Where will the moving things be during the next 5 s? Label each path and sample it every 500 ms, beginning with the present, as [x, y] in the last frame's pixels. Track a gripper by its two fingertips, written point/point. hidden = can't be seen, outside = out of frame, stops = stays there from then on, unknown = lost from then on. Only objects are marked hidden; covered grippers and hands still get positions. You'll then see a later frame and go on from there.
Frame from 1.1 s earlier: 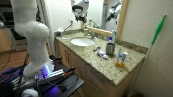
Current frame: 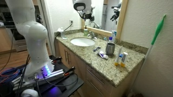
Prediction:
dark blue razor: [97, 49] [97, 49] [97, 49] [97, 49] [97, 49] [97, 49] [97, 49] [96, 49] [96, 47] [96, 41] [88, 32]
gripper: [86, 21]/[92, 22] [90, 28]/[96, 30] [91, 35]/[98, 37] [95, 45]/[103, 47] [94, 45]/[101, 47] [94, 45]/[100, 47] [93, 47]/[99, 49] [94, 48]/[98, 49] [96, 48]/[97, 48] [97, 40]/[98, 40] [90, 32]/[91, 32]

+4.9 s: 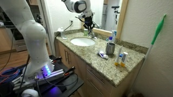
dark blue razor: [89, 32] [81, 29] [76, 28] [75, 26] [75, 25] [76, 27] [77, 29] [78, 31] [79, 32] [79, 33] [79, 34]
gripper: [90, 32]/[91, 32] [79, 29]/[80, 28] [77, 29]/[78, 29] [74, 24]/[75, 24] [74, 26]/[75, 26] [76, 28]/[76, 28] [76, 30]/[77, 30] [77, 31]/[78, 31] [78, 32]/[79, 32] [79, 33]/[80, 33] [79, 34]/[80, 34]

